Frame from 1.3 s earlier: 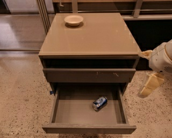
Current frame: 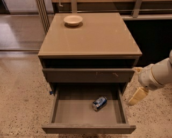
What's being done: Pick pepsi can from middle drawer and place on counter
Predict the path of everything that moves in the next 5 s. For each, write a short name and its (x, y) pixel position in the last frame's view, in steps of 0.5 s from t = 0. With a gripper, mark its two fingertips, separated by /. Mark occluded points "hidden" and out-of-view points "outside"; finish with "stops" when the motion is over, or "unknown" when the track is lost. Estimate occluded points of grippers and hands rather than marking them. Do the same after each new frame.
robot gripper: (132, 69)/(128, 105) (129, 77)/(123, 109) (124, 82)/(119, 111) (121, 84)/(116, 111) (120, 85)/(115, 112) (118, 86)/(112, 112) (113, 88)/(108, 112) (107, 89)/(104, 112) (104, 89)/(102, 112) (103, 90)/(101, 112) (102, 91)/(100, 113)

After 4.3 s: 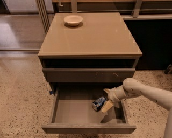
blue pepsi can: (100, 103) (100, 103) (100, 103) (99, 103) (98, 102) (97, 105) (96, 106) (96, 107) (96, 107) (101, 105) (108, 103)
robot gripper: (103, 90)/(102, 112) (102, 91)/(100, 113) (101, 92)/(99, 113) (100, 93)/(98, 113) (100, 93)/(98, 114) (98, 97)/(96, 111) (97, 100)/(95, 109) (97, 101)/(96, 110) (97, 102)/(96, 110) (102, 99)/(100, 109) (110, 96)/(107, 107)

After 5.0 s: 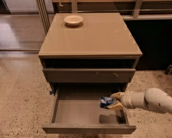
blue pepsi can: (108, 103) (108, 102) (111, 94) (114, 85) (115, 78) (116, 72) (114, 70) (114, 58) (116, 45) (113, 38) (110, 34)
robot gripper: (110, 96)/(107, 107) (110, 95)/(107, 106) (113, 87)/(110, 99) (116, 77)/(113, 90) (118, 69)/(114, 83) (118, 63)/(115, 78) (117, 60)/(113, 75) (116, 48)/(113, 64) (117, 35)/(114, 52) (115, 28)/(111, 43) (112, 26)/(108, 40)

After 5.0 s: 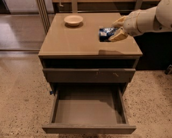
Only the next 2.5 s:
blue pepsi can: (110, 34) (107, 35) (104, 35) (106, 37) (107, 40) (108, 42)
robot gripper: (112, 26)/(108, 40) (109, 26)/(106, 39) (106, 26)/(103, 39) (109, 21)/(104, 42) (112, 15)/(104, 44) (114, 12)/(105, 46)

